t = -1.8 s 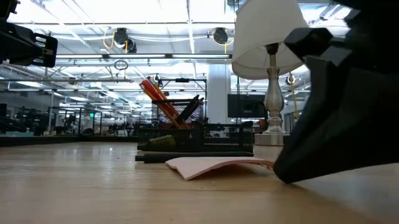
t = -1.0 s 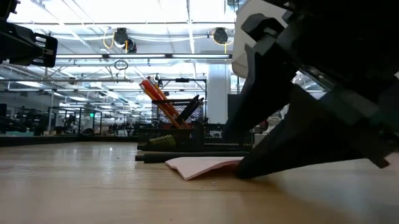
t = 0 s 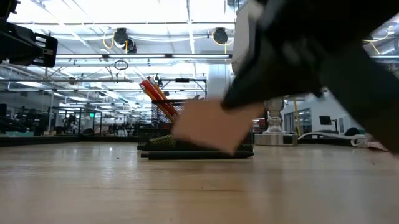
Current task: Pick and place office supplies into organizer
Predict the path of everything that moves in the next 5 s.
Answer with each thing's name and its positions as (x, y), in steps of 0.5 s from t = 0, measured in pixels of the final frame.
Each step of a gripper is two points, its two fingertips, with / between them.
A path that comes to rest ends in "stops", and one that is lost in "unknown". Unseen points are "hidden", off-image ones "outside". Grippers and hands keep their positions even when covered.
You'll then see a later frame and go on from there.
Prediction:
pink sticky note pad: (216, 125) (218, 97) (218, 111) (222, 132) (223, 147) stops
black pen with white logo: (197, 155) (197, 155) (197, 155) (197, 155) (197, 155) (197, 155) (197, 155) (197, 155) (188, 154) stops
robot's right gripper: (224, 103)/(224, 103) (217, 65)/(217, 65) (218, 94)/(218, 94) (227, 122)/(227, 121) (221, 130)/(220, 117) (214, 123)/(214, 116) (153, 109)/(155, 109) (158, 135)/(158, 134) (159, 160)/(159, 156) (165, 167)/(165, 166) (139, 139)/(139, 139)

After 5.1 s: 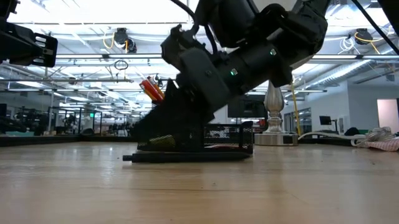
black pen with white logo: (187, 157) (188, 159) (188, 159) (188, 159) (189, 155) (196, 142) (179, 110) (168, 72) (168, 57) (166, 61) (164, 69)
robot's right gripper: (135, 133)/(135, 133) (134, 111)/(134, 112) (138, 142)/(139, 139) (145, 180)/(144, 173) (164, 193)/(164, 192) (139, 133)/(140, 133) (127, 99)/(127, 100) (127, 39)/(128, 40) (147, 32)/(148, 33) (140, 41)/(141, 42) (143, 44)/(144, 45)

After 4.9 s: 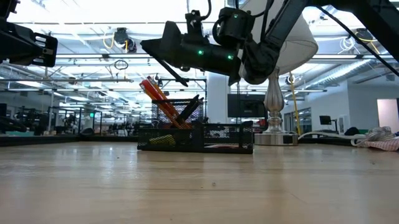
black pen with white logo: (165, 64) (161, 89) (162, 90) (163, 89) (163, 89) (163, 89) (163, 89) (162, 90) (161, 89) (167, 98) (174, 107)
robot's right gripper: (143, 44)/(144, 45) (142, 45)/(144, 47) (141, 51)/(142, 52) (124, 59)/(129, 58) (143, 33)/(147, 31) (140, 59)/(150, 52) (138, 76)/(147, 67) (137, 78)/(143, 73) (138, 69)/(139, 69) (148, 76)/(149, 75) (159, 87)/(159, 87)

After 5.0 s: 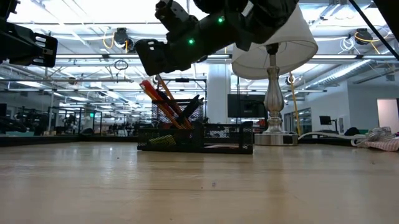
pink sticky note pad: (223, 147) (239, 146) stops
black mesh desk organizer: (195, 129) (208, 127) stops
robot's left gripper: (40, 52)/(30, 51) (40, 52)/(30, 51) (40, 52)/(30, 51) (40, 52)/(30, 51) (40, 52)/(30, 51) (40, 52)/(30, 51) (40, 52)/(30, 51) (40, 52)/(30, 51) (35, 23)/(24, 17) outside (23, 21)/(13, 9)
robot's right gripper: (159, 87)/(159, 87) (141, 69)/(141, 69) (150, 52)/(153, 51) (146, 38)/(150, 40) (241, 20)/(240, 25) (285, 31)/(283, 34) (300, 38)/(298, 41) (308, 31)/(305, 34) (303, 24)/(301, 27) stops

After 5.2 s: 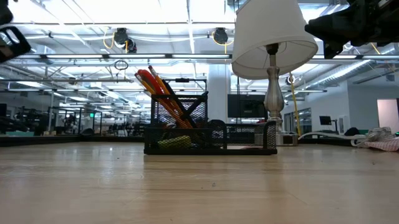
robot's left gripper: (1, 23)/outside outside outside outside outside outside outside stops

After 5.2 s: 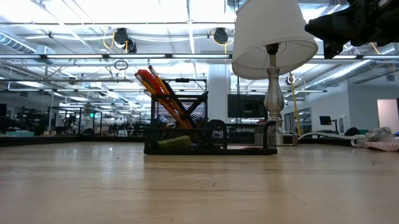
black pen: hidden hidden hidden hidden (130, 1) (186, 6) (184, 26) (190, 55) (196, 82) (198, 101) (193, 111)
robot's left gripper: outside outside (19, 83)/(10, 84) outside outside outside (189, 2)/(189, 1) (195, 27)/(195, 26) (204, 60)/(204, 59) (203, 78)/(204, 75) (197, 34)/(196, 30)

